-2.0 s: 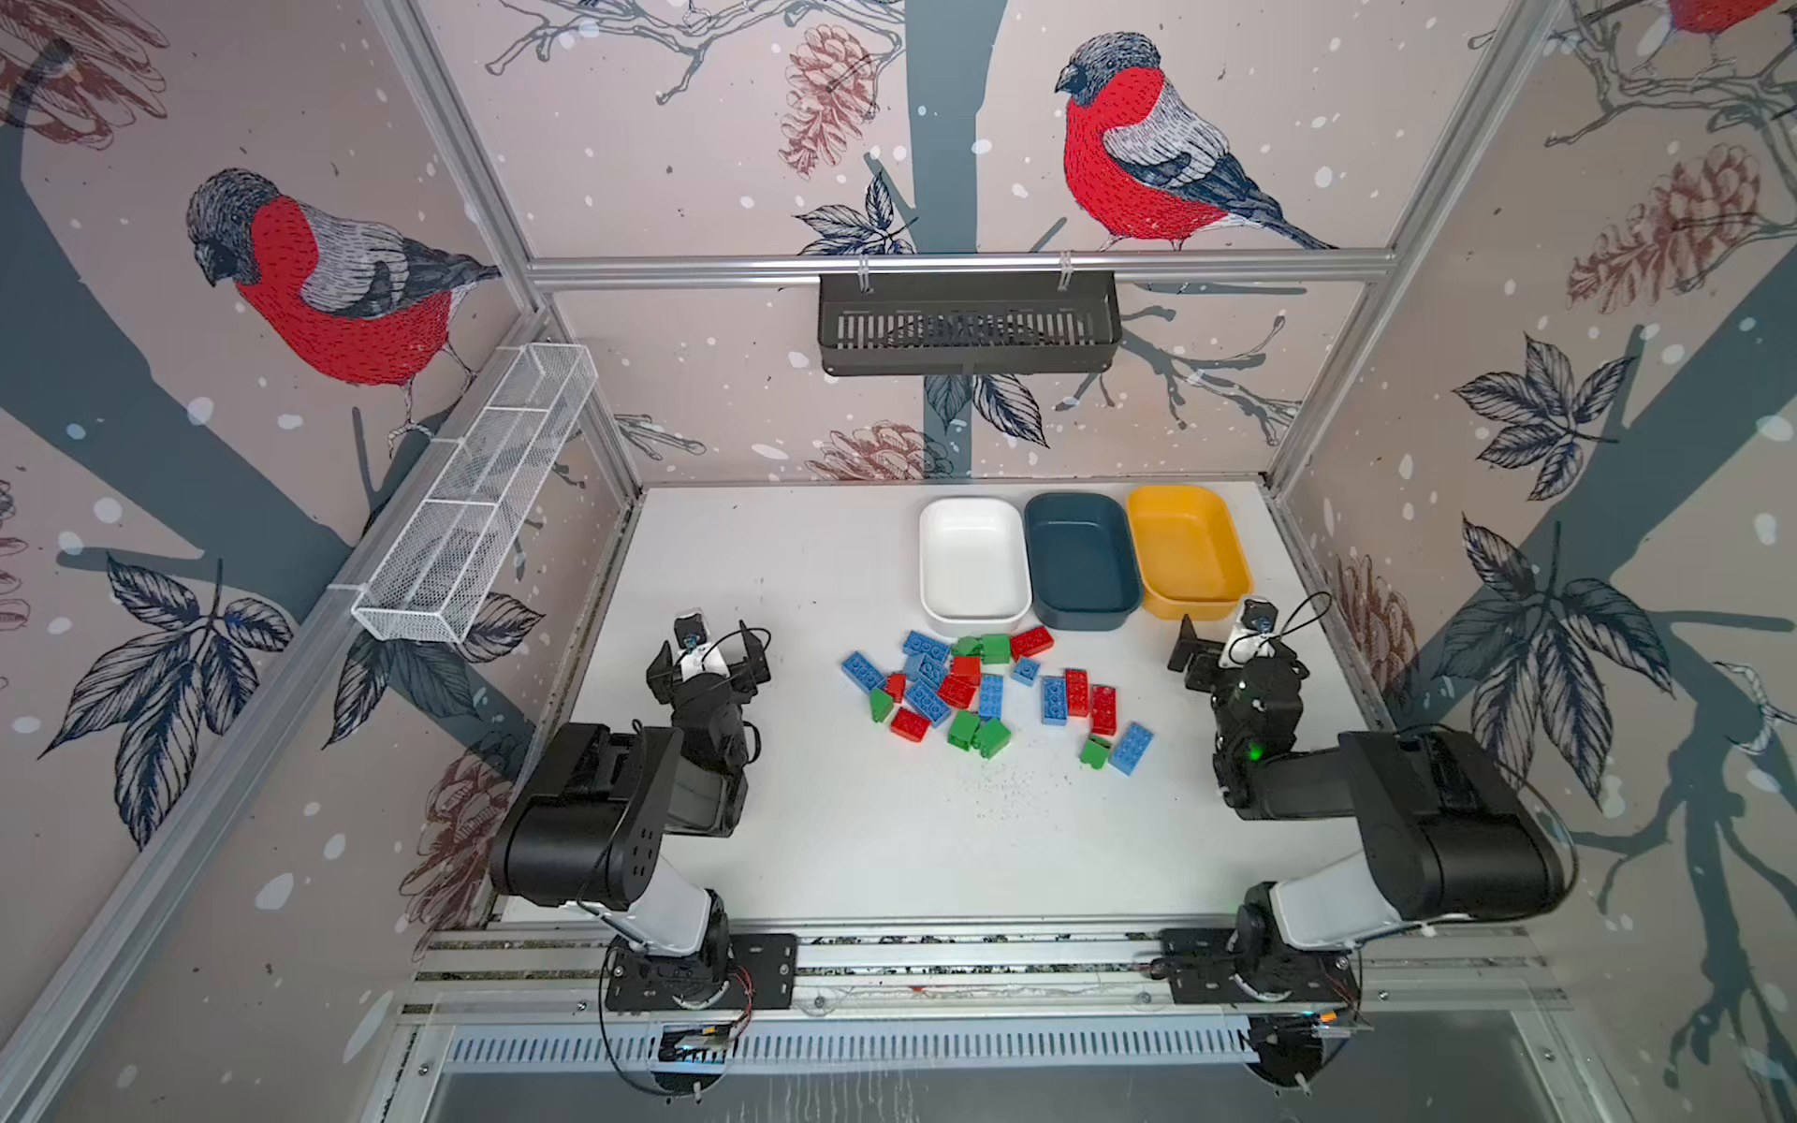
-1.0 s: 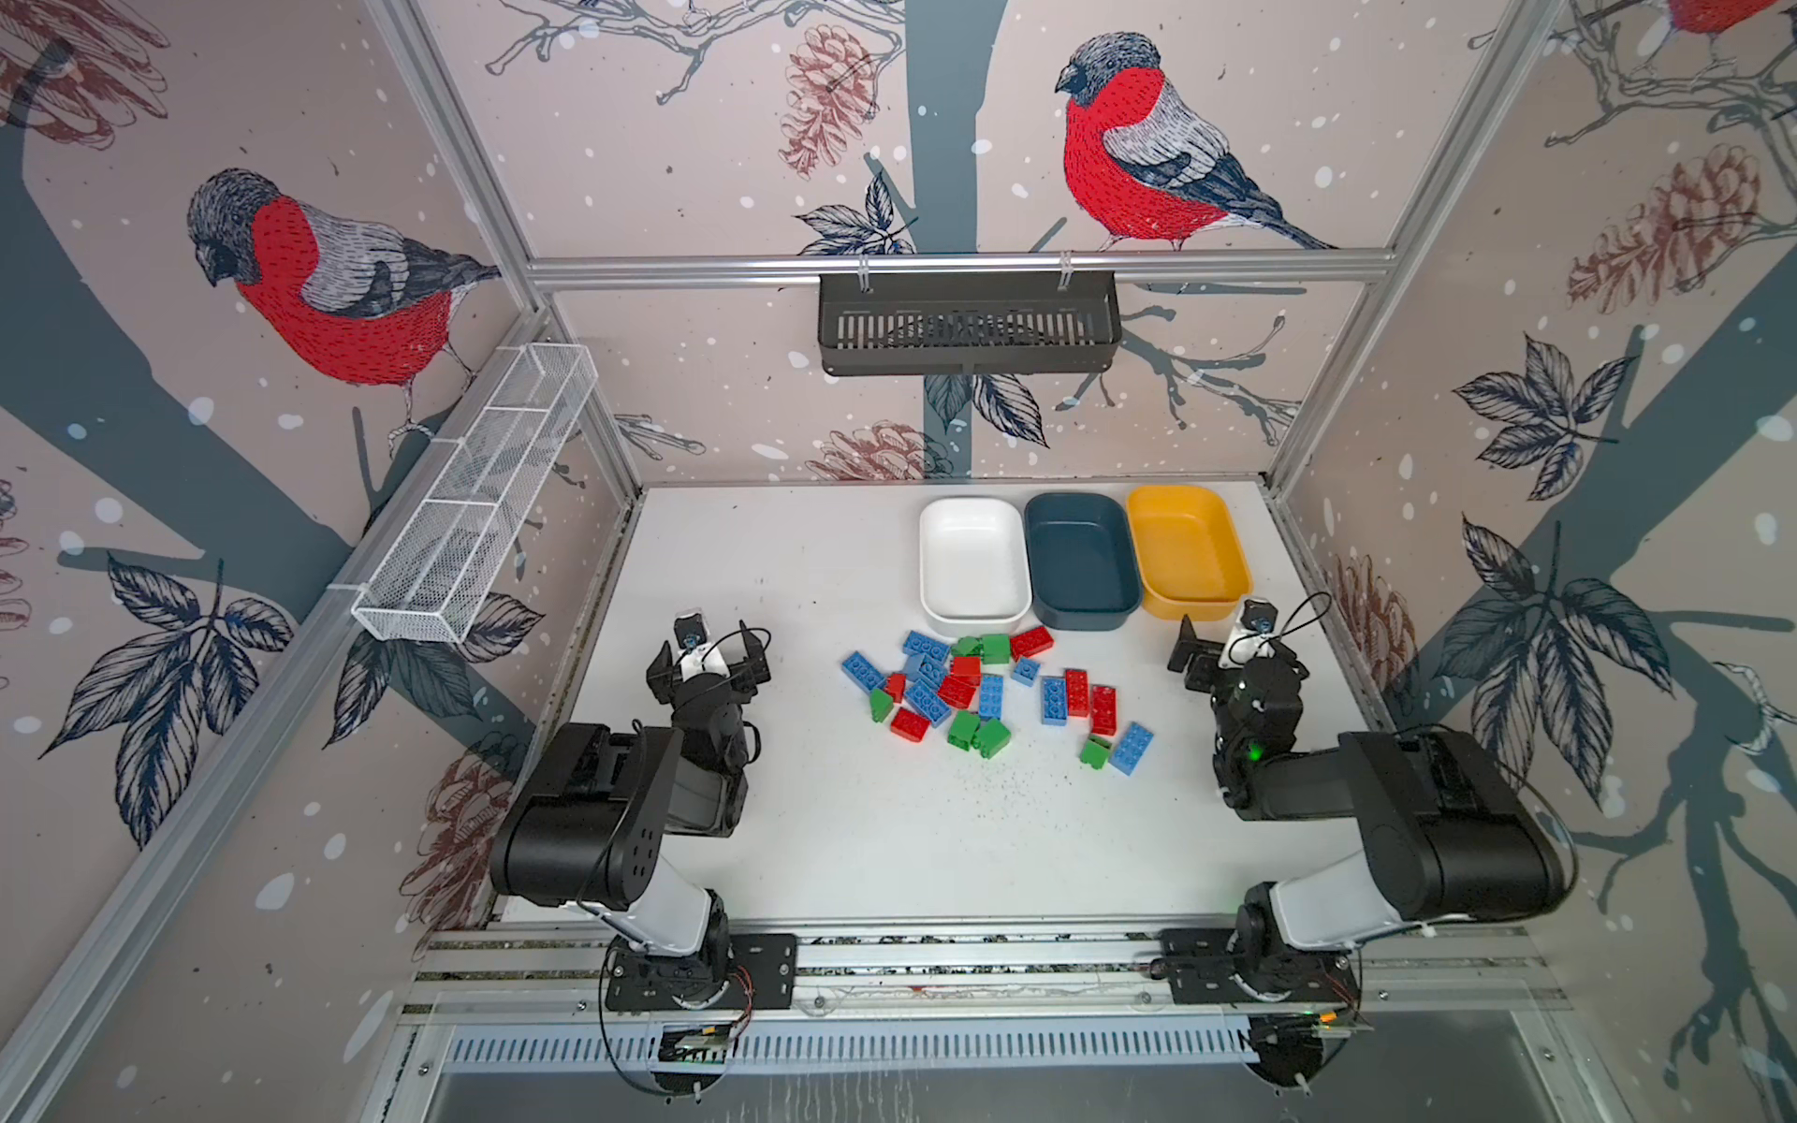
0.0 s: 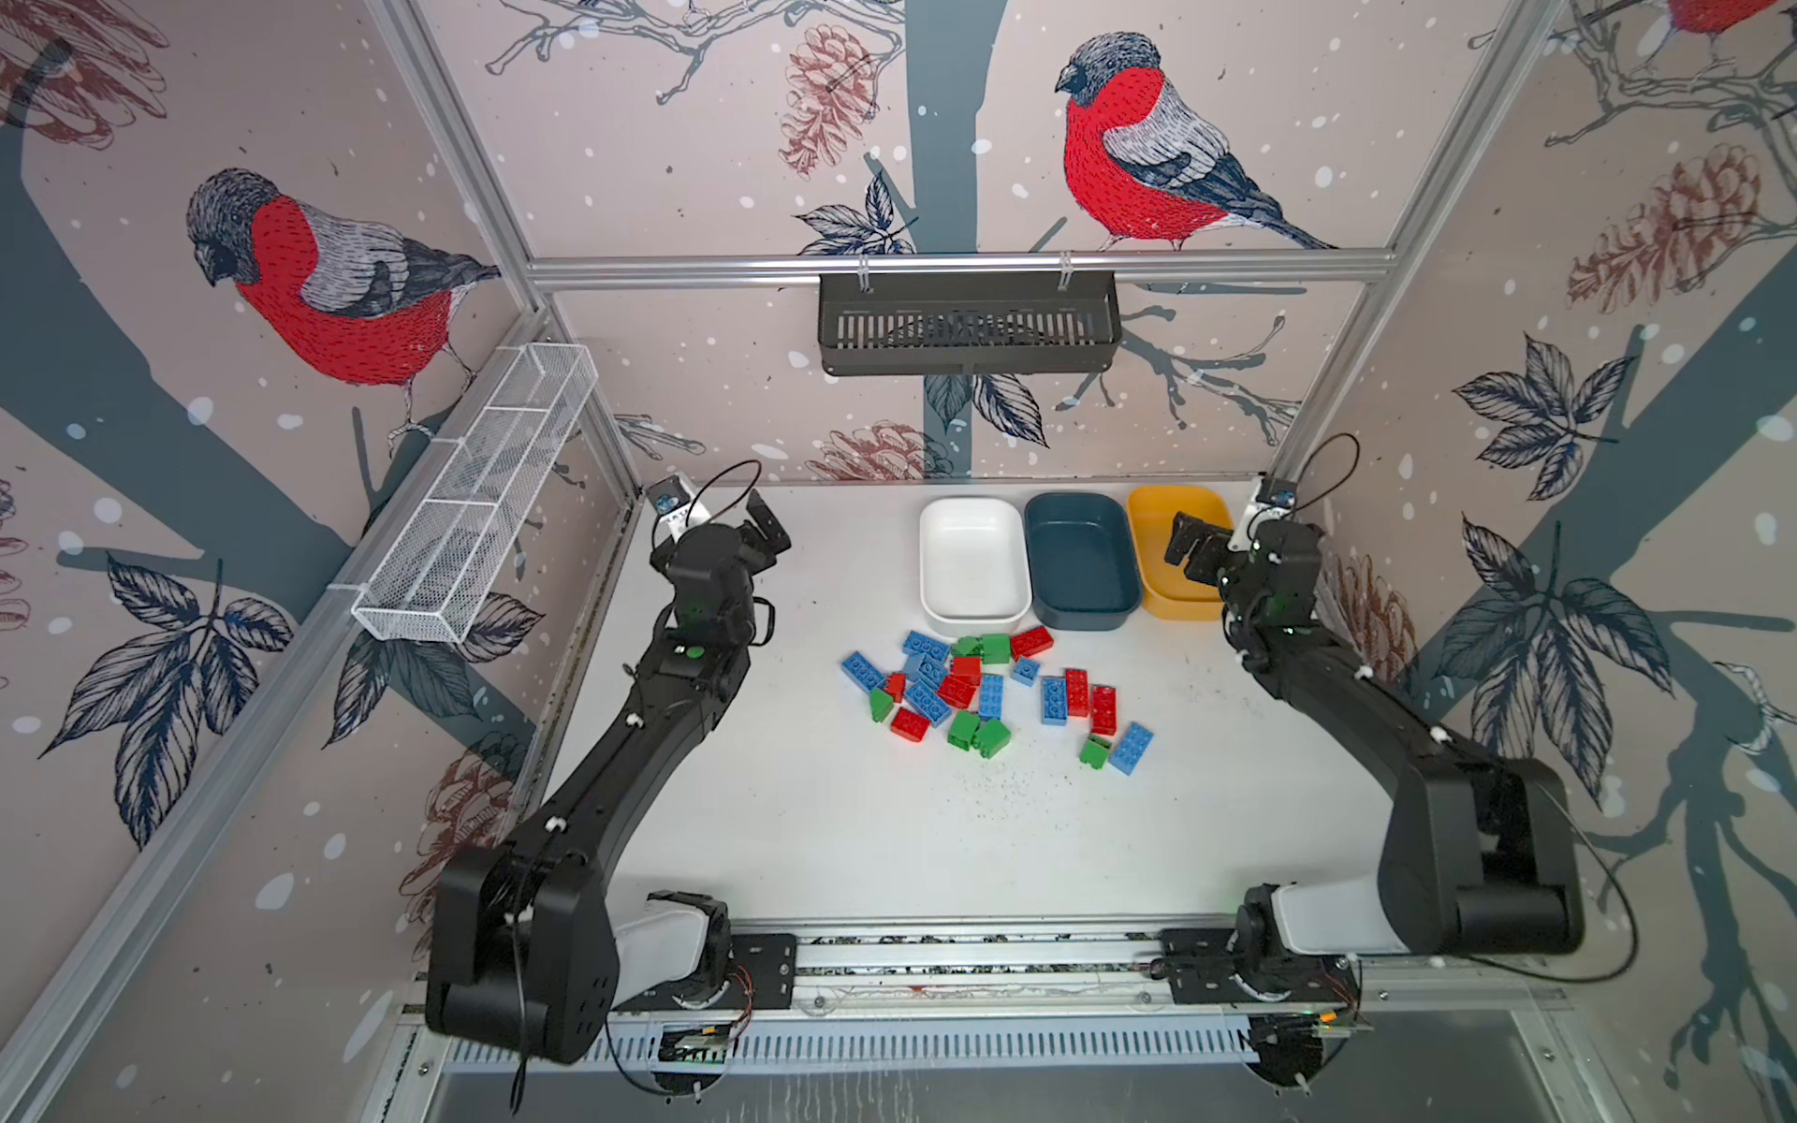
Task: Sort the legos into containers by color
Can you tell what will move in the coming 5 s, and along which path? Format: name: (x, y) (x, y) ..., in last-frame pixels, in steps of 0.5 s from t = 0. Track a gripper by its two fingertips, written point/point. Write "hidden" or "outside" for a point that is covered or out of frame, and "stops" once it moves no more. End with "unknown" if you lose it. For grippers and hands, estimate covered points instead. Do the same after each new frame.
white container: (974, 561) (974, 561) (971, 561) (953, 560) (912, 555) (887, 560) (873, 571) (861, 578) stops
dark teal container: (1081, 559) (1081, 559) (1078, 559) (1057, 559) (1010, 561) (985, 564) stops
yellow container: (1188, 550) (1188, 550) (1185, 553) (1165, 557) (1123, 566) (1098, 568) (1084, 564) stops
robot's left gripper: (685, 528)/(753, 495) (830, 542)/(891, 527) (870, 569)/(929, 565) (876, 574)/(934, 571) (830, 582)/(889, 575) (806, 610)/(866, 598) (808, 642)/(869, 628) (788, 593)/(848, 580) (770, 586)/(828, 573) (783, 581)/(839, 566) (800, 581)/(856, 565)
robot's right gripper: (1180, 515)/(1243, 531) (1117, 523)/(1173, 538) (1080, 546)/(1134, 556) (1072, 554)/(1118, 559) (1033, 576)/(1074, 575) (1012, 589)/(1047, 580) (998, 598)/(1029, 580) (1002, 574)/(1046, 557) (1017, 569)/(1064, 555) (1011, 574)/(1057, 560) (1006, 591)/(1052, 581)

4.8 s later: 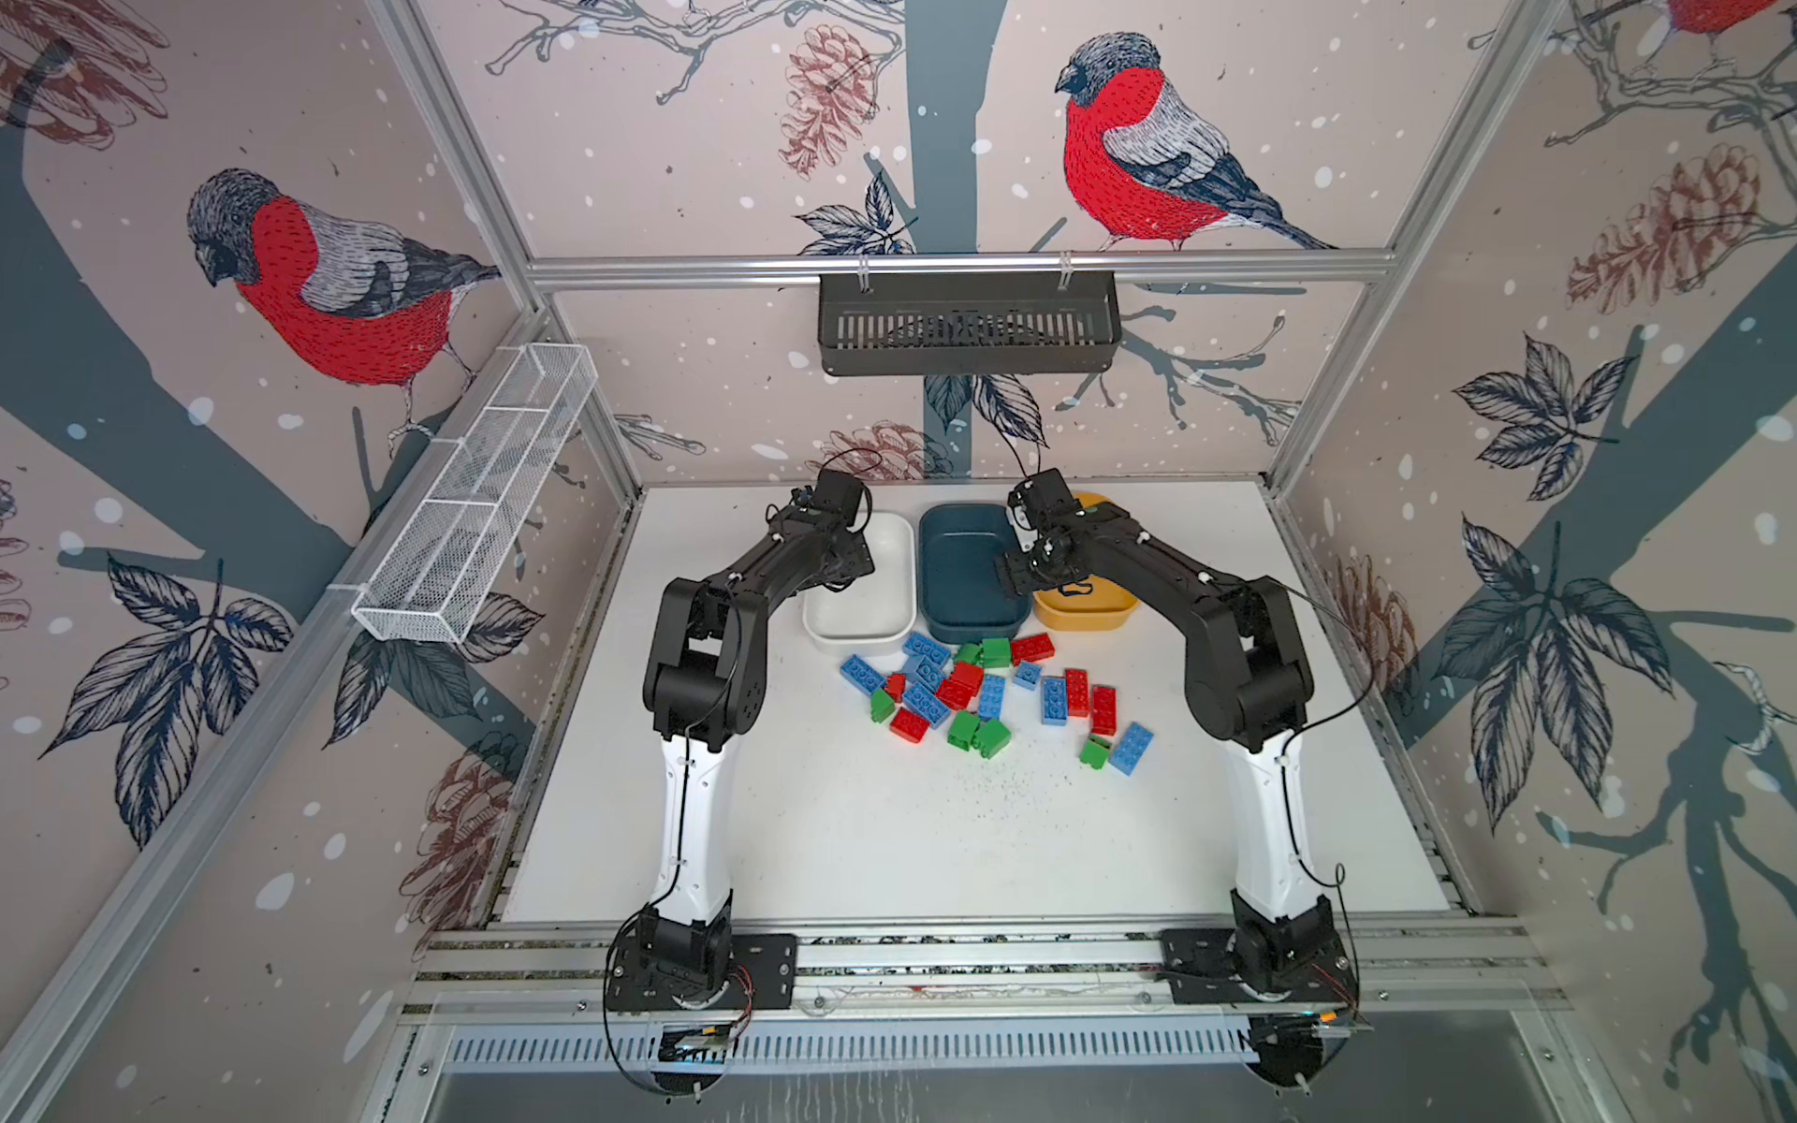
long red brick: (1030, 646) (1030, 646) (1030, 646) (1030, 646) (1030, 646) hidden hidden hidden (1056, 606) (1064, 600) (1078, 589)
robot's left gripper: (794, 580)/(851, 564) (802, 581)/(858, 565) (811, 563)/(865, 547) (807, 556)/(862, 540) (787, 555)/(847, 535) (783, 554)/(844, 535) (781, 561)/(841, 542) (771, 576)/(834, 557) (780, 582)/(845, 565) (823, 572)/(889, 566) (949, 597)/(1005, 629)
robot's right gripper: (1004, 581)/(1050, 570) (1008, 605)/(1053, 596) (1021, 596)/(1072, 588) (1029, 610)/(1085, 604) (1026, 646)/(1068, 645) (1009, 655)/(1056, 649) (1011, 660)/(1048, 653) (1019, 660)/(1033, 656) (1031, 653)/(1043, 649) (1086, 571)/(1099, 572) (1077, 544)/(1114, 548)

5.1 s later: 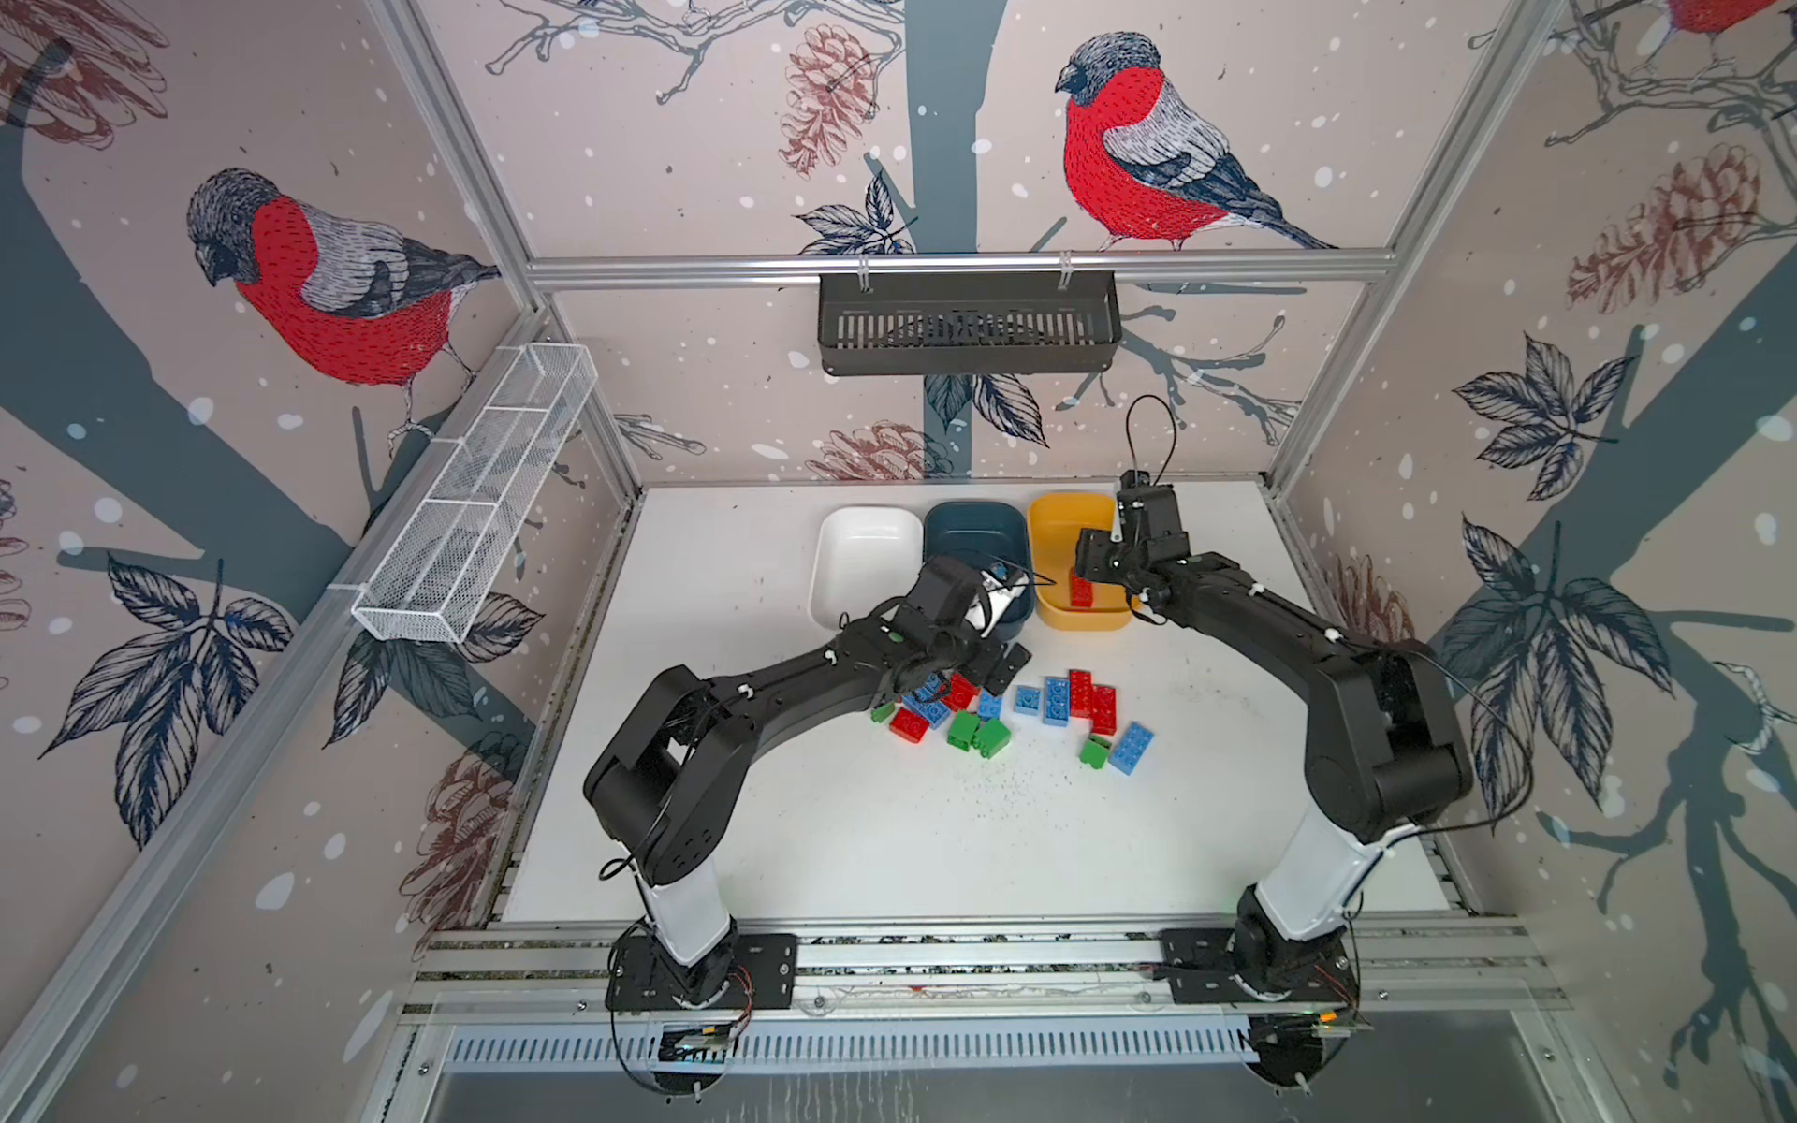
small blue brick: (1028, 699) hidden hidden hidden hidden hidden (994, 581) stops
robot's left gripper: (978, 614)/(1028, 656) (1018, 654)/(1041, 717) (1020, 671)/(1030, 721) (1029, 688)/(1033, 706) (1000, 595)/(1013, 613) (966, 527)/(986, 534) (923, 524)/(988, 535) (865, 548)/(934, 548) (850, 558)/(920, 556) stops
robot's right gripper: (1078, 544)/(1120, 549) (1107, 574)/(1171, 586) (1117, 558)/(1181, 573) (1116, 561)/(1181, 576) (1101, 584)/(1164, 600) (1056, 613)/(1114, 625) (1024, 630)/(1082, 636) (1015, 671)/(1060, 676) (1018, 687)/(1058, 691) (1006, 681)/(1047, 681) (1020, 704)/(1040, 702)

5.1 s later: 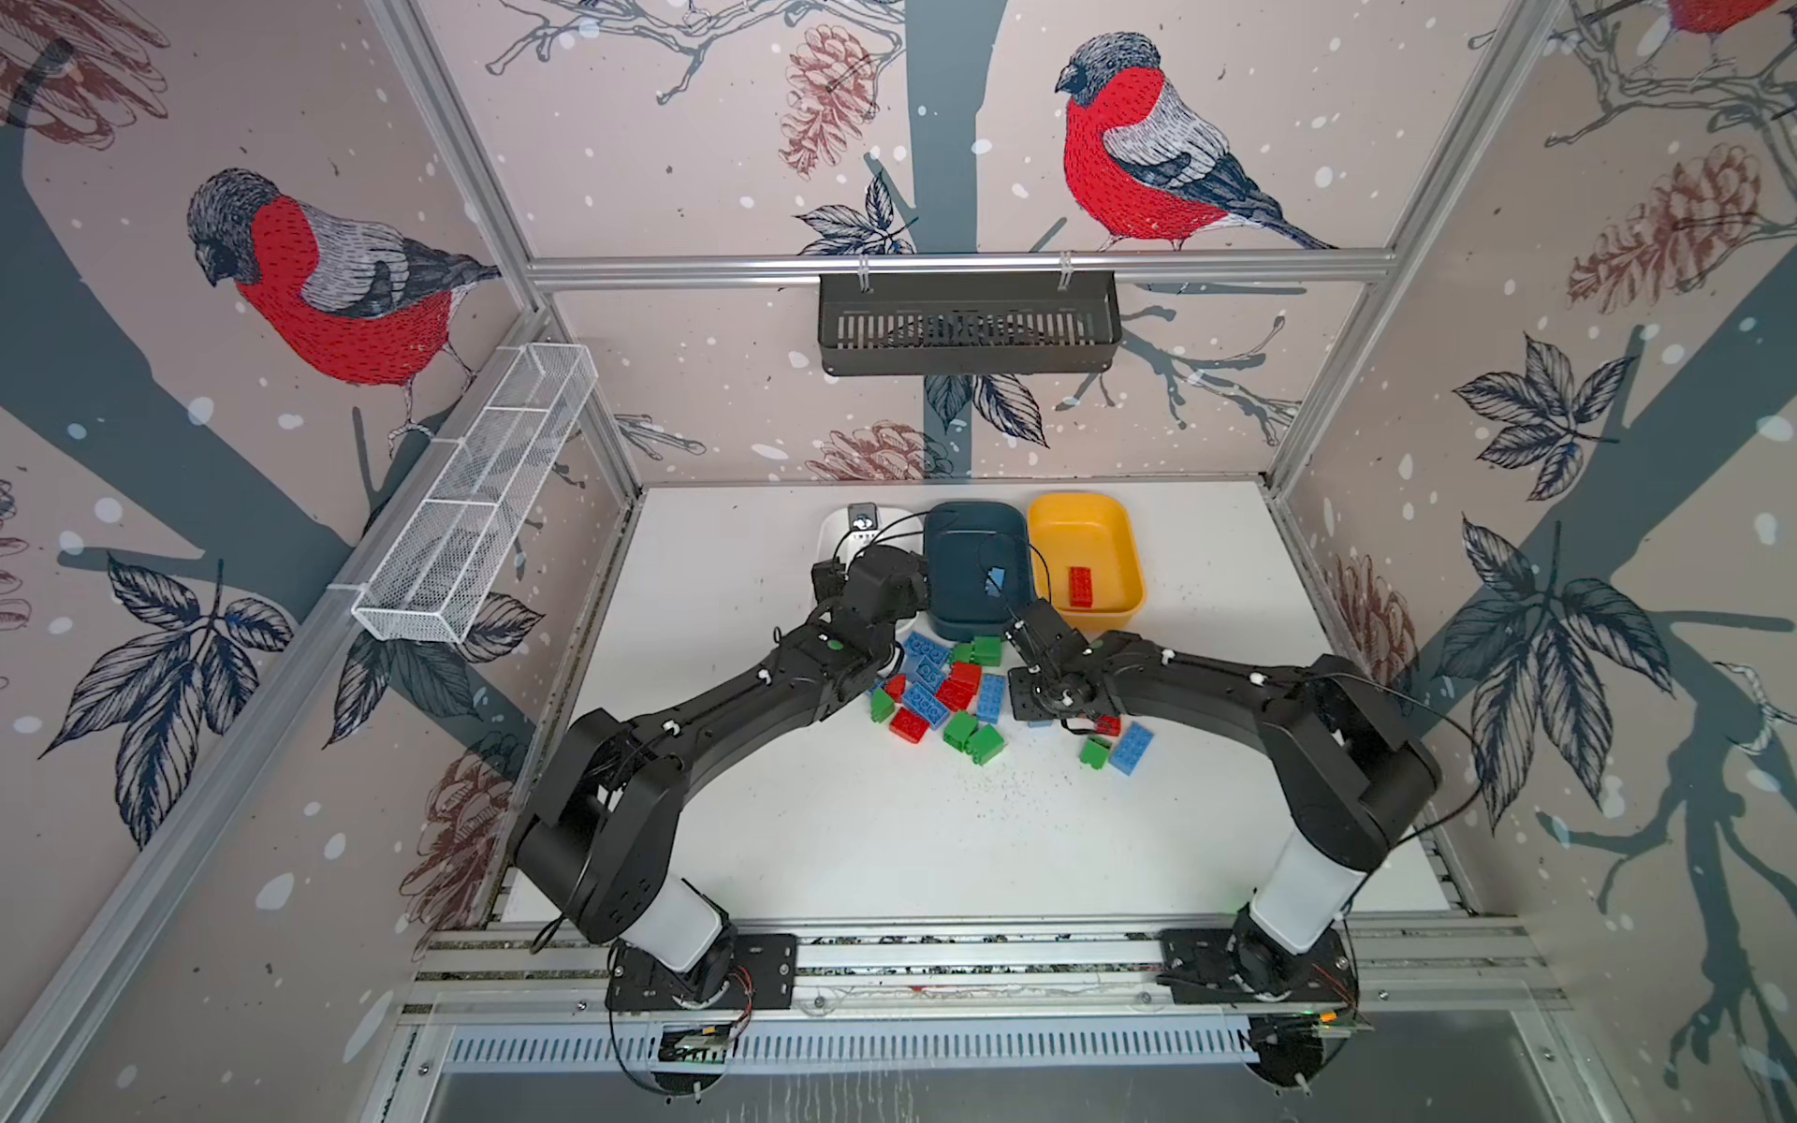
long blue brick: (1033, 702) (1008, 629) hidden (974, 590) stops
small green brick: (879, 705) (879, 705) (879, 705) (879, 705) hidden hidden hidden hidden hidden (893, 595) hidden
robot's left gripper: (840, 560)/(910, 556) (811, 576)/(879, 560) (815, 623)/(880, 605) (846, 679)/(894, 666) (865, 710)/(898, 704) (873, 706)/(897, 703) (858, 659)/(879, 655) (867, 585)/(887, 581) (870, 561)/(905, 557) (862, 560)/(924, 550) (845, 572)/(907, 558)
robot's right gripper: (1021, 697)/(1041, 696) (987, 614)/(1006, 614) (964, 553)/(993, 554) (965, 563)/(1023, 563) (970, 556)/(1030, 560) (973, 557)/(1033, 562) (988, 565)/(1049, 569) (1003, 580)/(1065, 586) (1025, 614)/(1088, 623) (1018, 642)/(1079, 648) (986, 700)/(1030, 700)

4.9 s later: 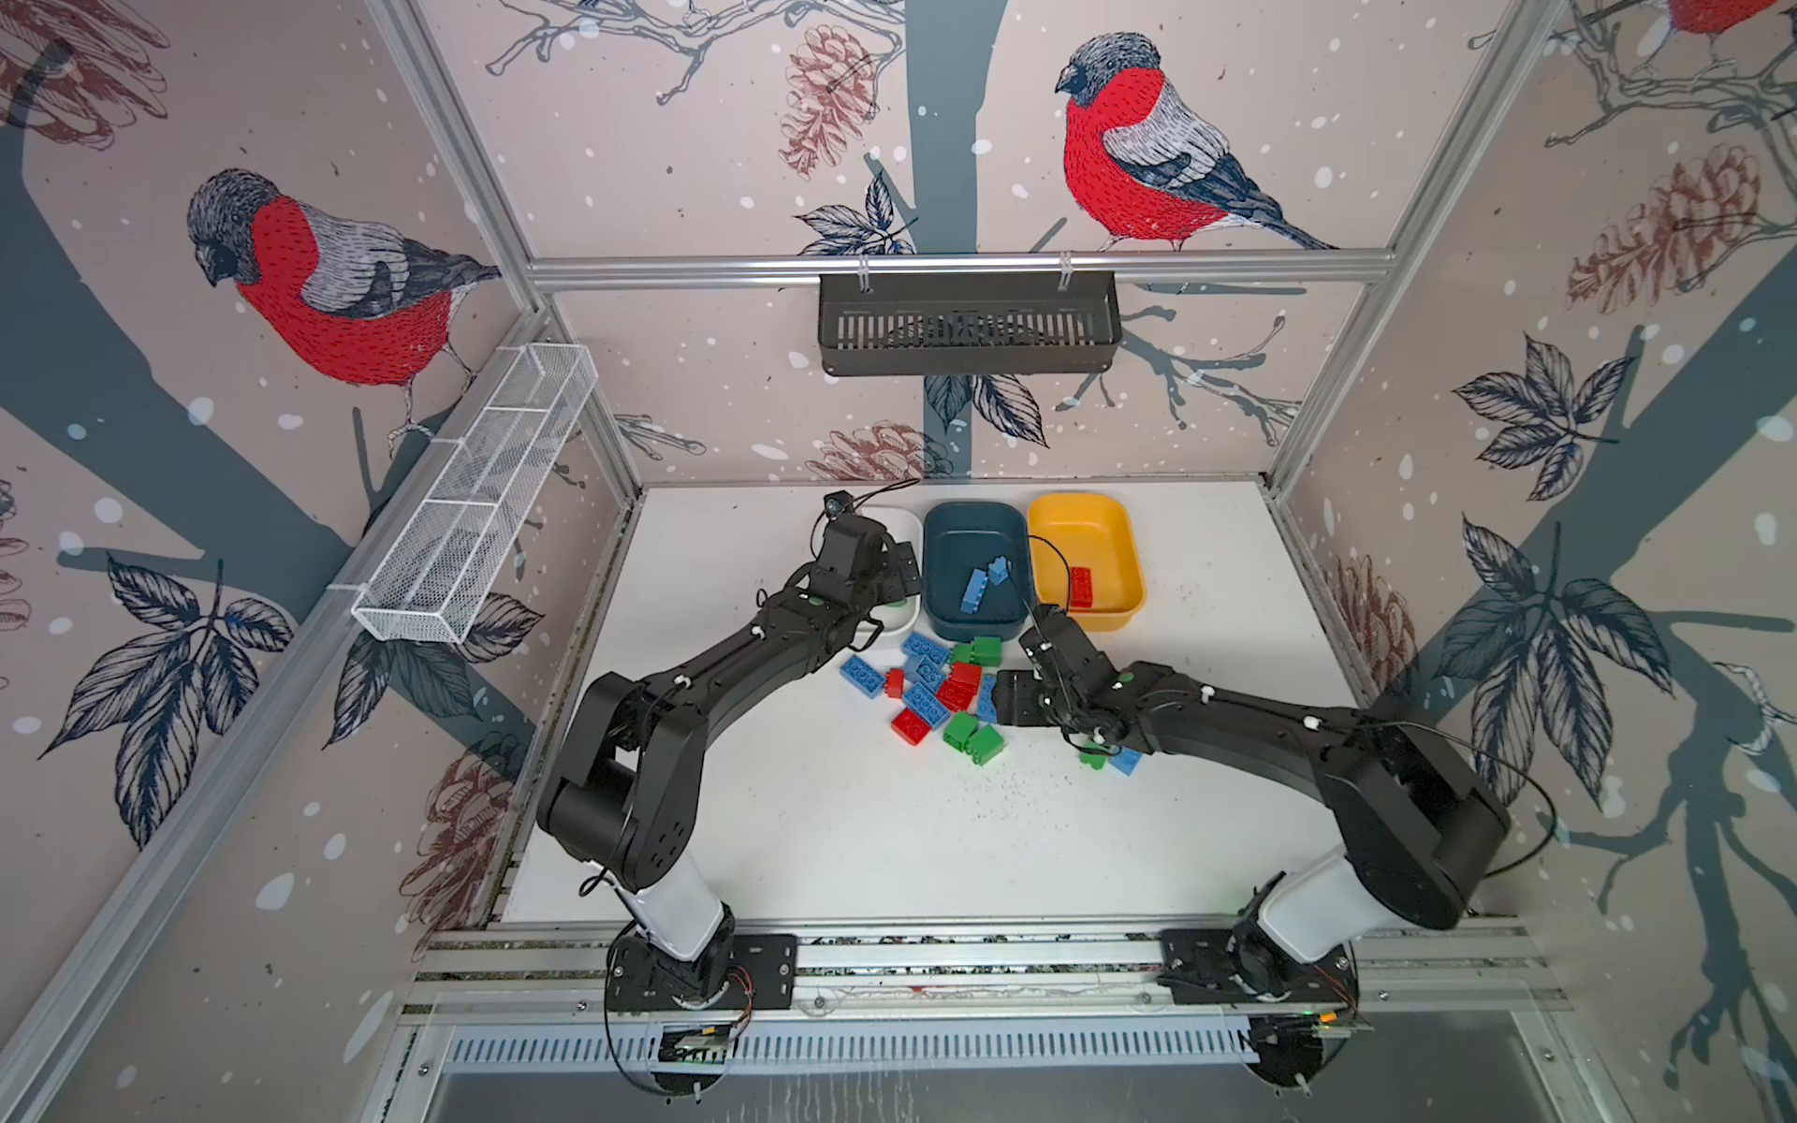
long blue brick: (988, 696) hidden hidden hidden hidden (991, 620) (973, 567) stops
robot's left gripper: (848, 569)/(910, 556) (844, 576)/(905, 561) (843, 577)/(904, 562) (833, 581)/(894, 562) (841, 574)/(902, 560) (862, 566)/(922, 561) (855, 565)/(916, 559) (849, 569)/(911, 561) (862, 574)/(922, 568) (868, 585)/(927, 579) (850, 665)/(910, 658)
robot's right gripper: (993, 694)/(1041, 695) (976, 710)/(1012, 709) (991, 714)/(1025, 712) (987, 705)/(1017, 702) (1003, 704)/(1022, 702) (989, 655)/(1009, 653) (961, 573)/(979, 573) (930, 553)/(966, 551) (964, 624)/(1003, 622) (970, 642)/(1005, 644) (967, 647)/(1006, 648)

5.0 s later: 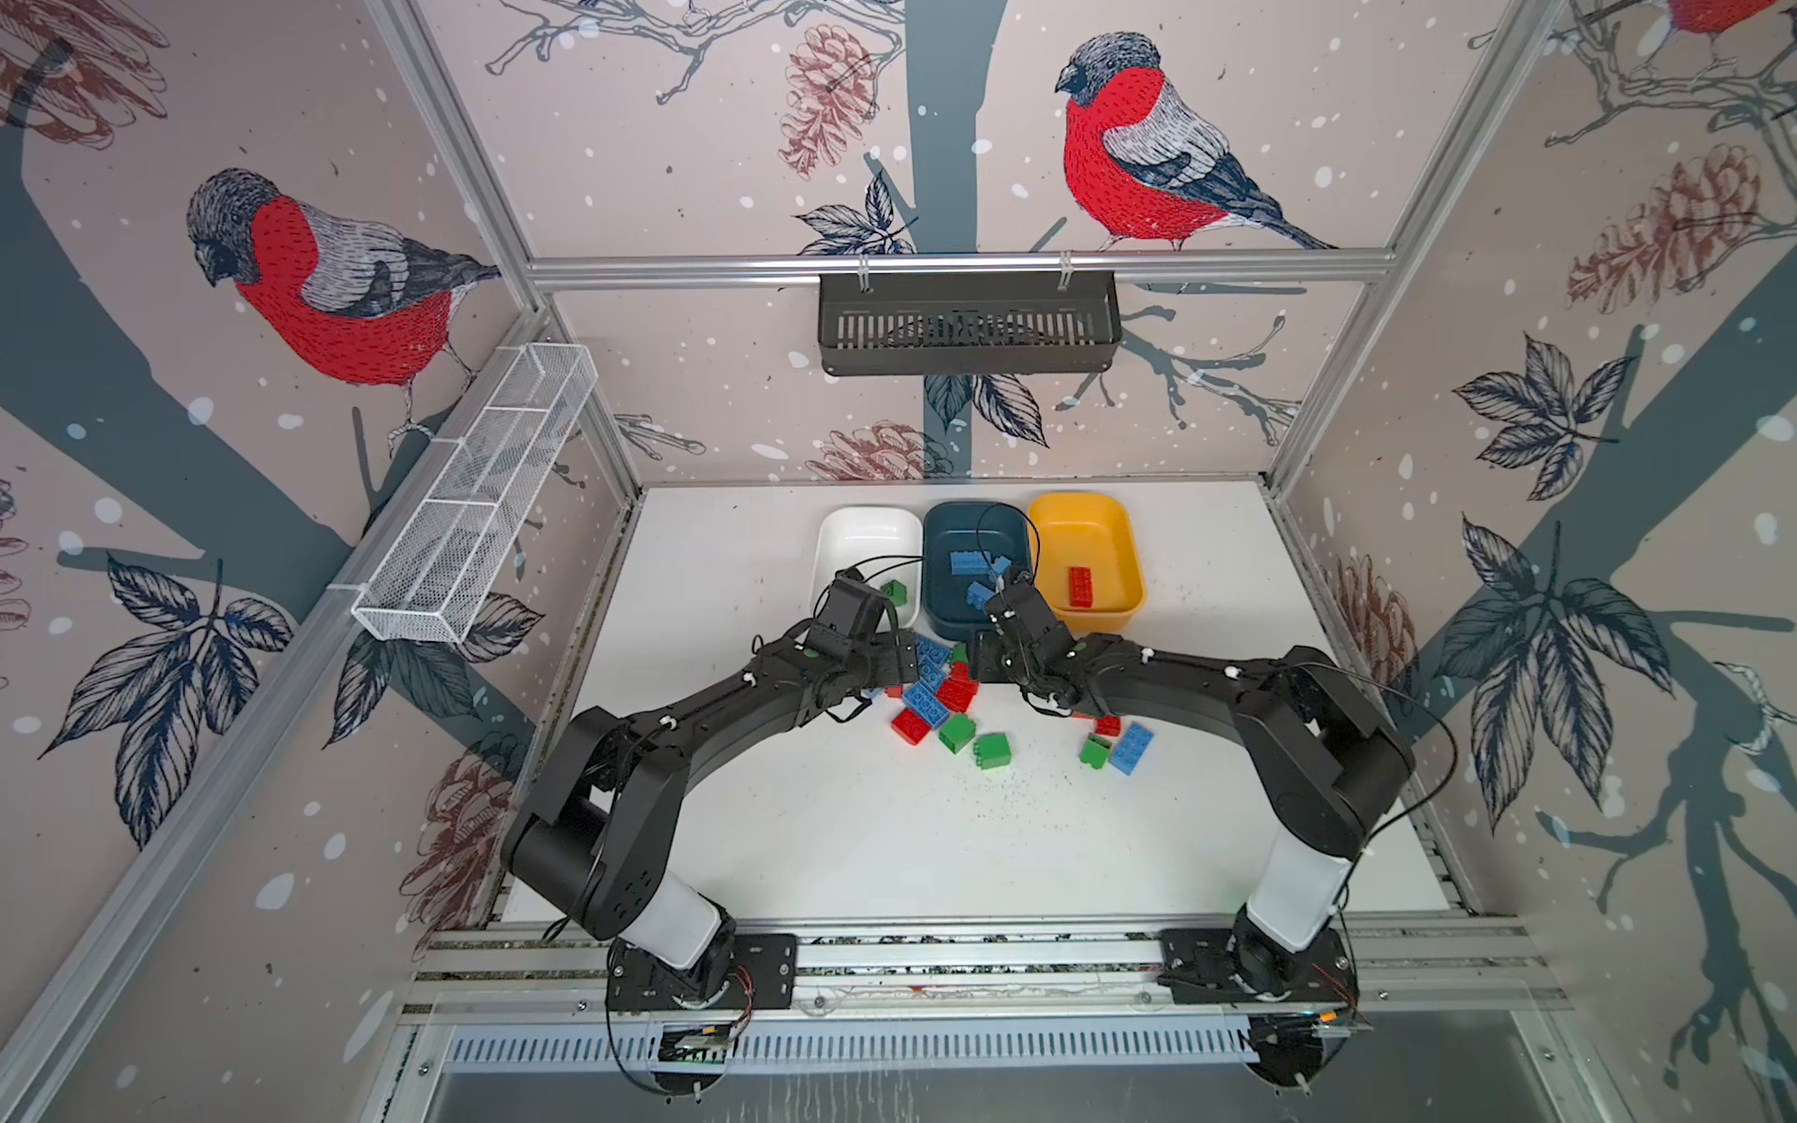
small red brick: (896, 682) hidden hidden hidden (1045, 576) hidden hidden (1047, 553) stops
robot's left gripper: (851, 659)/(913, 651) (877, 684)/(911, 681) (888, 683)/(908, 683) (892, 669)/(909, 668) (980, 598)/(996, 599) (1055, 554)/(1079, 557) (1012, 555)/(1072, 563) (959, 575)/(1019, 577) (934, 580)/(994, 576) (919, 581)/(980, 577) (914, 585)/(975, 583)
robot's right gripper: (968, 647)/(1006, 648) (962, 645)/(1005, 647) (967, 645)/(1012, 646) (988, 640)/(1040, 643) (1072, 613)/(1135, 631) (1100, 637)/(1160, 660) (1060, 651)/(1117, 666) (1028, 671)/(1084, 679) (1026, 701)/(1068, 702) (1048, 705)/(1067, 703) (1041, 662)/(1061, 659)

